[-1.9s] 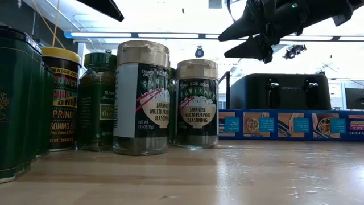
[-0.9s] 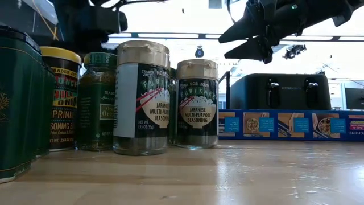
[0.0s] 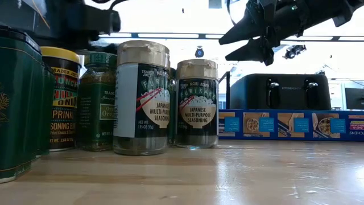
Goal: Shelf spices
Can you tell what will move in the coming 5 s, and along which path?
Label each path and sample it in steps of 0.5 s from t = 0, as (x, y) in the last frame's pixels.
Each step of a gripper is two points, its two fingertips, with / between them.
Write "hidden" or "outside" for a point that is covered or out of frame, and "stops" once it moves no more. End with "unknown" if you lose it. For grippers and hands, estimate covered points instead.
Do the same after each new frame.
robot's left gripper: (87, 106)/(55, 108) (55, 87)/(27, 83) (64, 97)/(26, 98) (77, 106)/(52, 103) (49, 82)/(25, 76) (50, 113)/(22, 113) (67, 106)/(36, 107) (79, 112)/(46, 116) (71, 120)/(48, 123) (44, 63)/(27, 53) (42, 89)/(29, 81)

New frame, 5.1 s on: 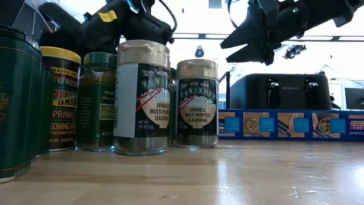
robot's left gripper: (40, 93)/(27, 85) (38, 94)/(26, 89) outside outside outside outside outside outside outside outside (107, 25)/(107, 18)
robot's right gripper: (220, 48)/(225, 61) (220, 48)/(225, 61) (220, 48)/(225, 60) (219, 45)/(223, 55) (220, 44)/(222, 54) (220, 44)/(222, 53) (218, 38)/(220, 48) (216, 37)/(219, 48) (216, 37)/(218, 48) (228, 12)/(227, 26) outside/(249, 3)

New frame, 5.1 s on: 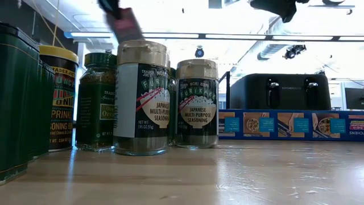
robot's left gripper: (124, 28)/(125, 22) (181, 72)/(180, 73) (196, 87)/(196, 89) (202, 89)/(203, 90) (199, 70)/(202, 70) (211, 83)/(212, 81) (213, 100)/(215, 100) (218, 103)/(219, 104) (216, 102)/(218, 103) (209, 76)/(210, 75) (168, 51)/(169, 49)
robot's right gripper: outside/(250, 4) outside/(252, 19) (251, 4)/(254, 24) (252, 6)/(254, 26) (252, 8)/(255, 27) (253, 11)/(255, 30) (253, 11)/(255, 30) (253, 12)/(255, 30) (253, 13)/(256, 31) (254, 13)/(256, 31) (245, 24)/(247, 40)

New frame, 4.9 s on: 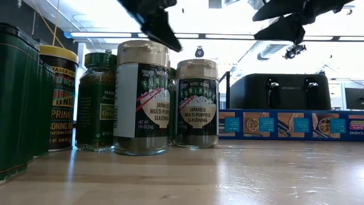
robot's left gripper: (179, 51)/(179, 50) (149, 36)/(151, 35) (144, 41)/(146, 40) (141, 44)/(144, 43) (141, 44)/(143, 43) (140, 45)/(143, 44) (140, 44)/(142, 43) (138, 41)/(140, 40) stops
robot's right gripper: (250, 21)/(253, 37) (204, 15)/(203, 33) (188, 48)/(180, 55) (180, 84)/(171, 85) (183, 88)/(176, 91) (177, 91)/(171, 93) (181, 70)/(177, 72) (178, 51)/(179, 54) (179, 65)/(183, 69) (184, 84)/(187, 87) (185, 91)/(189, 93)

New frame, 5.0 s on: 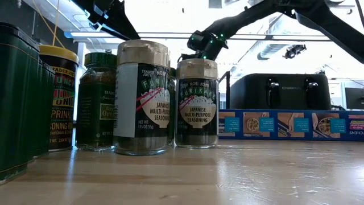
robot's left gripper: (138, 41)/(140, 40) (138, 42)/(140, 41) (137, 42)/(140, 41) (102, 50)/(104, 49) (78, 82)/(76, 82) (92, 100)/(89, 103) (113, 97)/(108, 99) (116, 101)/(112, 102) (116, 100)/(116, 100) (122, 82)/(128, 82) (147, 64)/(156, 61)
robot's right gripper: (185, 91)/(189, 93) (183, 90)/(188, 92) (178, 86)/(182, 88) (179, 43)/(179, 48) outside/(226, 2) (260, 10)/(252, 39) (259, 15)/(253, 43) (254, 17)/(249, 42) (251, 19)/(246, 44) (248, 23)/(245, 44) (239, 29)/(243, 45)

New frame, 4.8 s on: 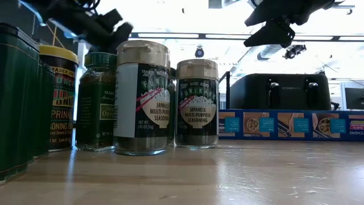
robot's left gripper: (133, 63)/(141, 60) (172, 73)/(181, 72) (183, 93)/(192, 93) (179, 95)/(192, 94) (180, 80)/(192, 78) (172, 86)/(180, 85) (180, 92)/(184, 91) (187, 95)/(189, 94) (186, 85)/(187, 85) (102, 47)/(102, 46) (35, 43)/(22, 28)
robot's right gripper: (244, 26)/(244, 45) (238, 30)/(243, 45) (238, 30)/(242, 45) (238, 30)/(243, 45) (238, 31)/(242, 45) (238, 33)/(243, 46) (236, 34)/(242, 47) (236, 34)/(241, 47) (236, 34)/(241, 47) (238, 28)/(242, 43) (231, 27)/(234, 39)

